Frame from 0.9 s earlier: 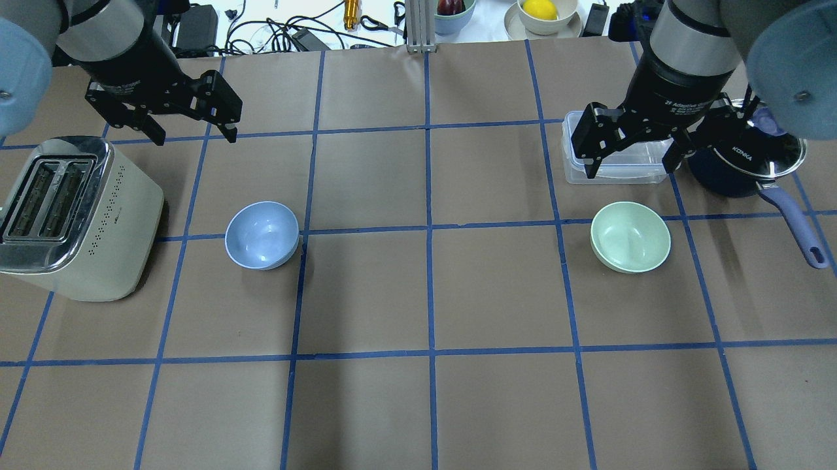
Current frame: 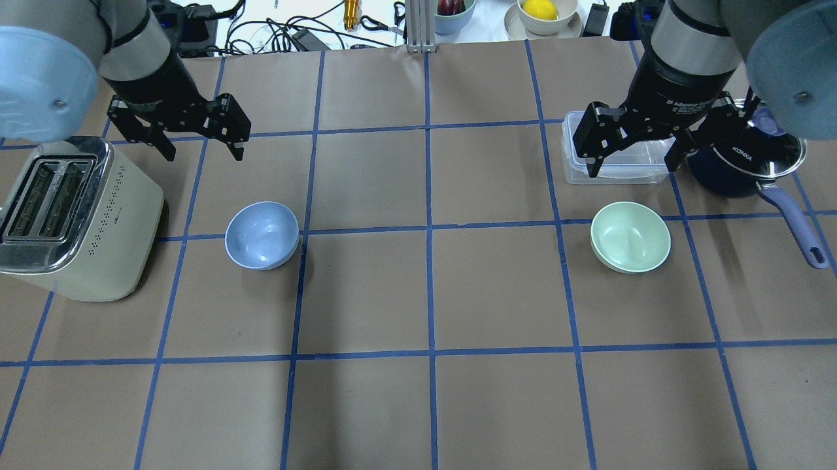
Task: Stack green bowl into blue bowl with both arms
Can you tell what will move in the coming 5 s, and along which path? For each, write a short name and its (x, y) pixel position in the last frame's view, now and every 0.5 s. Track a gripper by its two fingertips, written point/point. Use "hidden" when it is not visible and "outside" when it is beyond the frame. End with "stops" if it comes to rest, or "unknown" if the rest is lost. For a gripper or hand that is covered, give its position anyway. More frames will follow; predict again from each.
blue bowl: (262, 236) (262, 236) (262, 236) (263, 235) (321, 224) (388, 217) (419, 216) (426, 215) stops
green bowl: (630, 238) (630, 238) (630, 238) (630, 238) (630, 238) (630, 238) (631, 235) (639, 221) (639, 199) (604, 178) (483, 172)
robot's left gripper: (186, 160)/(246, 159) (254, 203)/(302, 200) (279, 238)/(321, 237) (295, 239)/(303, 239) (351, 221)/(355, 220) (427, 209)/(430, 209) (445, 213)/(459, 211) (410, 170)/(455, 168) (292, 137)/(348, 136) (207, 145)/(273, 141) (171, 146)/(239, 141)
robot's right gripper: (593, 172)/(664, 167) (650, 160)/(718, 161) (676, 180)/(732, 182) (653, 213)/(703, 213) (642, 231)/(688, 230) (638, 238)/(676, 238) (654, 241)/(658, 241) (662, 231)/(665, 231) (675, 204)/(678, 204) (632, 185)/(635, 186) (512, 180)/(515, 180)

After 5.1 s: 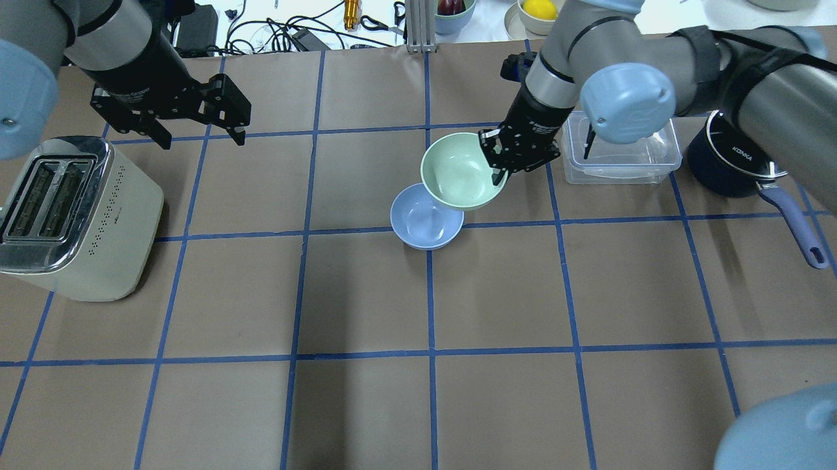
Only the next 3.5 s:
green bowl: (463, 171) (424, 189) (425, 205) (426, 211) stops
robot's right gripper: (496, 182)/(499, 182) (455, 198)/(458, 198) (454, 211)/(457, 211) (449, 192)/(474, 195) (504, 155)/(558, 161) (576, 160)/(645, 160) (596, 169)/(668, 169) (608, 170)/(682, 168)

